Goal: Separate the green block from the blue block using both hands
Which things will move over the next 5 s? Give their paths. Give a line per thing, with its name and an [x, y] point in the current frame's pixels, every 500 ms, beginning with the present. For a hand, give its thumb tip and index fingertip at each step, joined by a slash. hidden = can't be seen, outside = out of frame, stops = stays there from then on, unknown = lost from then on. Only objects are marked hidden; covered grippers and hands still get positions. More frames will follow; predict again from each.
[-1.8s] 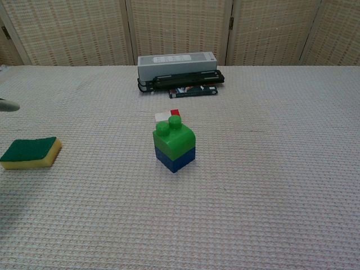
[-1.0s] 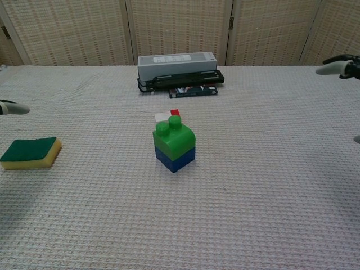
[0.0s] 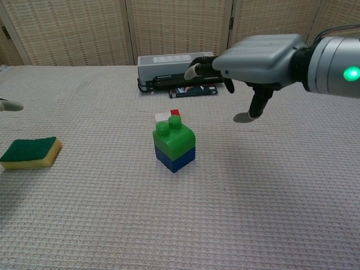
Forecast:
green block: [174, 138] [174, 138] [174, 138] [174, 138] [176, 139] [172, 137] [167, 122] [158, 121] [147, 131] [144, 131] [150, 131]
blue block: [175, 152] [175, 152] [175, 152] [175, 152] [177, 154] [173, 152] [168, 139] [158, 141] [147, 151] [144, 152] [149, 153]
left robot hand: [0, 172]/[22, 107] [0, 172]/[20, 107] [0, 172]/[17, 107] [0, 172]/[15, 107] [0, 174]/[17, 110] [0, 176]/[18, 112] [23, 179]/[54, 115] [68, 162]/[106, 118] [103, 141]/[139, 123] [105, 152]/[139, 134] [117, 161]/[150, 140]
right robot hand: [235, 119]/[186, 78] [221, 139]/[176, 100] [200, 145]/[156, 109] [183, 158]/[144, 123] [181, 157]/[152, 132] [176, 155]/[151, 133] [174, 141]/[143, 118] [169, 141]/[129, 118] [160, 152]/[114, 129] [157, 152]/[111, 130] [162, 152]/[117, 129]

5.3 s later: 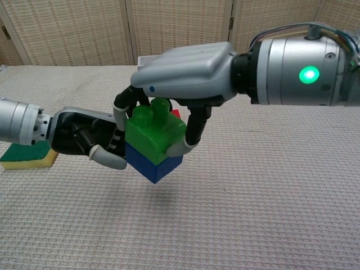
green block: [155, 132] [154, 132] [156, 127] [158, 122] [157, 118] [159, 110] [167, 97] [207, 84] [265, 101] [284, 118] [286, 127]
blue block: [154, 156] [152, 154] [149, 149] [146, 142] [141, 136] [138, 128] [137, 128] [128, 125] [112, 120] [92, 113] [73, 110]
left robot hand: [125, 165]/[156, 142] [126, 160]/[154, 139] [127, 152]/[152, 134] [126, 145]/[150, 128] [121, 139]/[146, 124] [119, 129]/[144, 117] [117, 131]/[142, 116] [110, 129]/[133, 109] [97, 128]/[118, 100] [80, 126]/[100, 93] [63, 125]/[80, 91]
right robot hand: [167, 154]/[122, 130] [165, 154]/[121, 131] [168, 150]/[127, 124] [168, 145]/[132, 117] [164, 142]/[133, 111] [165, 136]/[134, 102] [171, 120]/[143, 89] [211, 107]/[182, 78] [269, 123]/[241, 96] [288, 137]/[260, 111] [291, 145]/[263, 120]

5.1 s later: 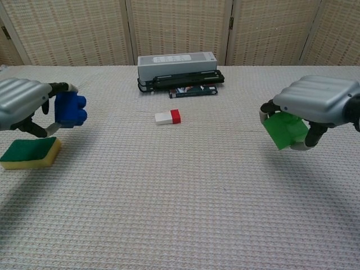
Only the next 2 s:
green block: [286, 129] [278, 135] stops
blue block: [70, 110] [103, 118] [115, 118] stops
left robot hand: [60, 124]/[76, 91] [60, 130]/[78, 89] [44, 146]/[68, 97] [8, 151]/[24, 94] [0, 154]/[10, 94]
right robot hand: [291, 147]/[263, 122] [297, 143]/[256, 106] [348, 125]/[317, 68] outside outside

